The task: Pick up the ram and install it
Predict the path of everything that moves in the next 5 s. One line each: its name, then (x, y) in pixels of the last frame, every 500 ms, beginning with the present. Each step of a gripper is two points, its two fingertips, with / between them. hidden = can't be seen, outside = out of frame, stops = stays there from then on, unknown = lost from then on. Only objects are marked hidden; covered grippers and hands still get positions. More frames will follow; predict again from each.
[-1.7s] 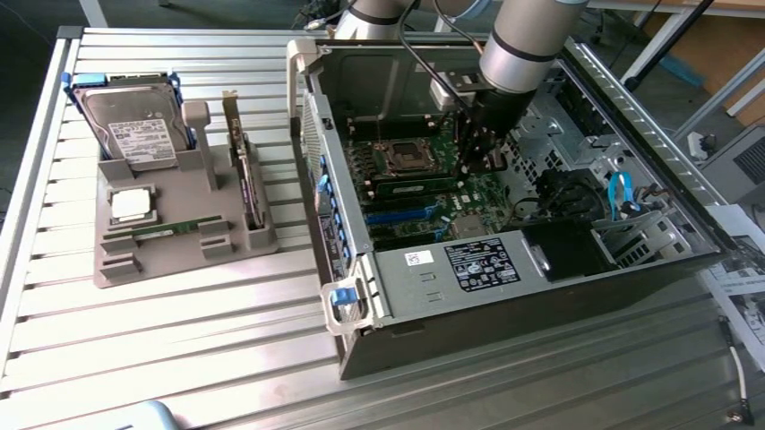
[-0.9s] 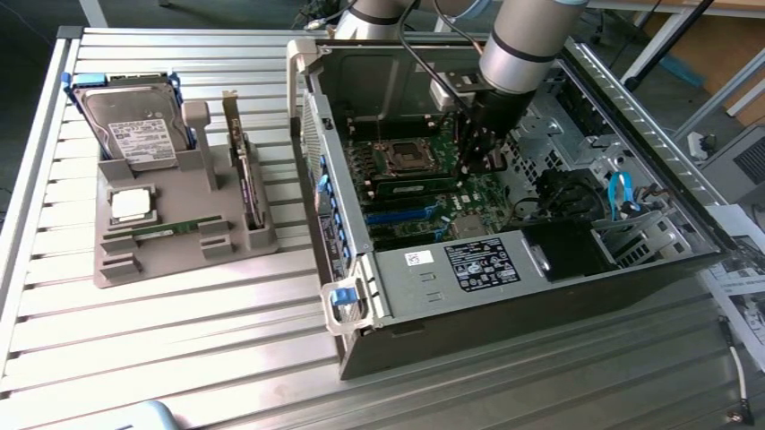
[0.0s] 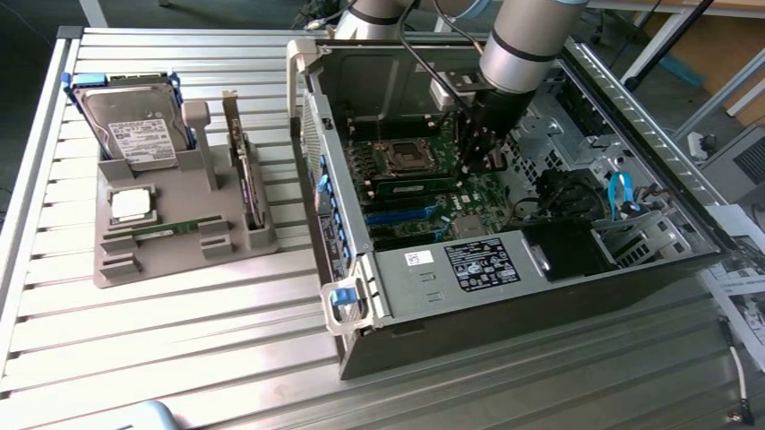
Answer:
gripper: (459, 176)/(459, 177) (461, 174)/(461, 174) (461, 174)/(461, 174) (456, 174)/(456, 175) (446, 175)/(446, 176) (437, 176)/(437, 176) (431, 177)/(431, 177) (425, 177)/(425, 178) (419, 178)/(420, 178) stops

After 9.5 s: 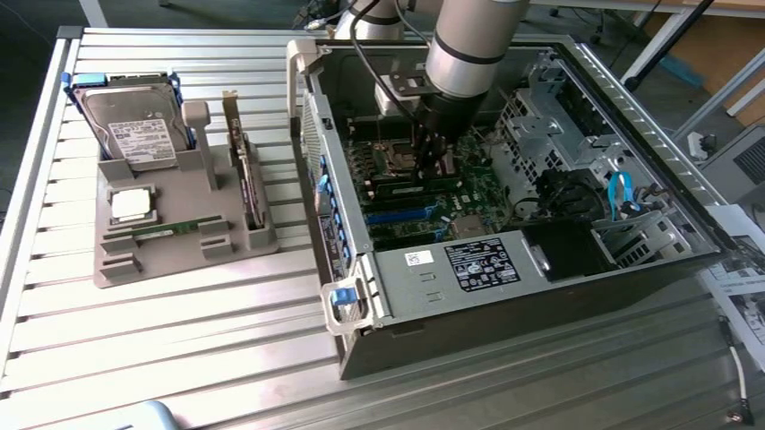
gripper: (418, 184)/(418, 184) (418, 184)/(418, 184) (420, 178)/(420, 179) (422, 172)/(422, 173) (423, 171)/(423, 172) (420, 172)/(420, 172) (412, 172)/(412, 173) (404, 173)/(404, 174) (396, 174)/(396, 174) (390, 175)/(390, 175) (386, 176)/(386, 176)

